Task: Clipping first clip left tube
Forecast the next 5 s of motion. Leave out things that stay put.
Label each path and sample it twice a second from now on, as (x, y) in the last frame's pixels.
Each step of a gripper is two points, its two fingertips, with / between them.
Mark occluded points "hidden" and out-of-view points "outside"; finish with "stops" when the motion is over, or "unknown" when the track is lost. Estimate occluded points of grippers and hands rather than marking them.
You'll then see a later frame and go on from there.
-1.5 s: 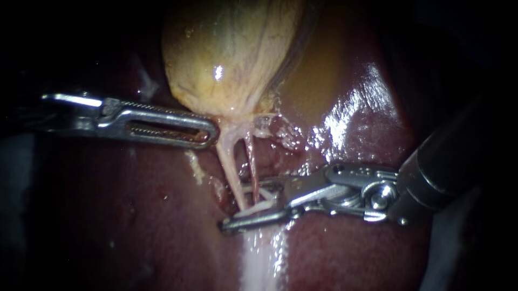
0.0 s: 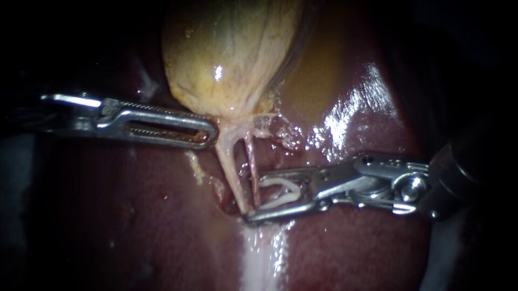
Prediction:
white surgical clip: (280, 192) (288, 197) (290, 201) (283, 204) (270, 204) (257, 205) (253, 209) (240, 224) (230, 226) (223, 221) (224, 217)
pale pink duct: (233, 177) (233, 178) (233, 178) (232, 178) (229, 178) (227, 178) stops
right gripper: (259, 177)/(245, 219) (262, 181)/(253, 223) (260, 184)/(255, 228) (253, 188)/(248, 231) (239, 188)/(235, 231) (229, 188)/(223, 232) (227, 193)/(219, 237) (209, 209)/(206, 253) (198, 211)/(196, 254) (191, 219)/(190, 238) (192, 219)/(193, 231)

